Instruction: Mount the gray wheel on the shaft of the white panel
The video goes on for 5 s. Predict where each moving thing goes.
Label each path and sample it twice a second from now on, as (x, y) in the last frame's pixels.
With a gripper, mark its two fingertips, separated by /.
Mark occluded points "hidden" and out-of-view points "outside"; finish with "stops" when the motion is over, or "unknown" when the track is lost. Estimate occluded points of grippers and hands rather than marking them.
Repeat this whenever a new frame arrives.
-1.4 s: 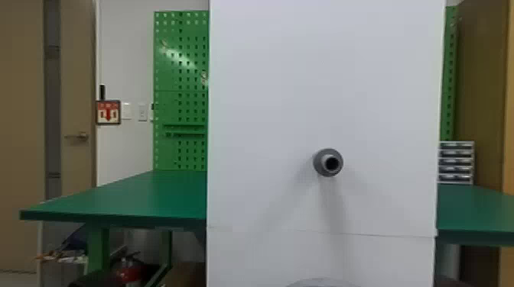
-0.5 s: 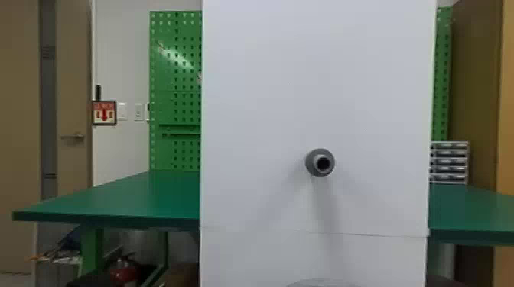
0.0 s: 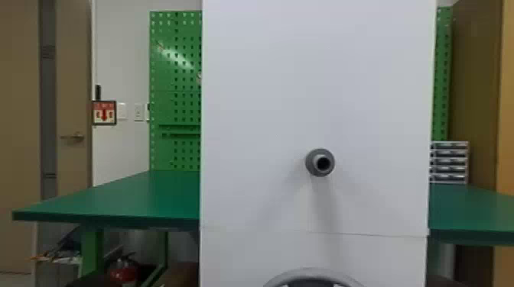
gray five-spoke wheel: (316, 285) (320, 285) (324, 284) (327, 265) (328, 234) (332, 208) (337, 192) (337, 181) (333, 168) (324, 161) (325, 160)
robot's left gripper: (178, 270)/(216, 280) (177, 270)/(216, 281) (176, 272)/(214, 283) (176, 272)/(214, 284) (176, 275)/(215, 285) (184, 274)/outside (198, 273)/outside (209, 274)/outside (213, 274)/outside stops
robot's right gripper: outside outside (377, 275)/(382, 276) (381, 251)/(387, 252) (382, 224)/(387, 225) (384, 202)/(389, 203) (390, 188)/(395, 189) (391, 180)/(397, 180) (385, 170)/(390, 171) (376, 166)/(381, 167) (377, 166)/(382, 167)

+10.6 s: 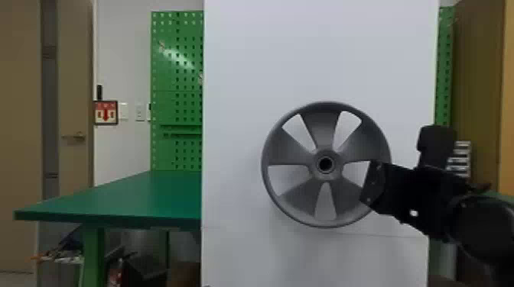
robot's right gripper: (368, 173)/(372, 175) (371, 177)/(375, 178) (370, 177)/(374, 178) (357, 173)/(387, 181) (350, 173)/(389, 183) (351, 172)/(390, 182) (348, 168)/(388, 177) (348, 173)/(391, 183) (347, 189)/(391, 199) (342, 218)/(387, 226) (346, 254)/(394, 259)

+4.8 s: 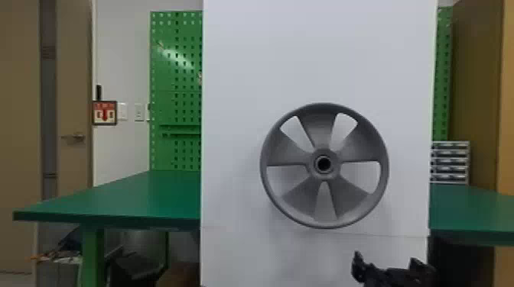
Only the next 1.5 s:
robot's right gripper: (343, 237)/(389, 243) (344, 281)/(392, 284) outside outside

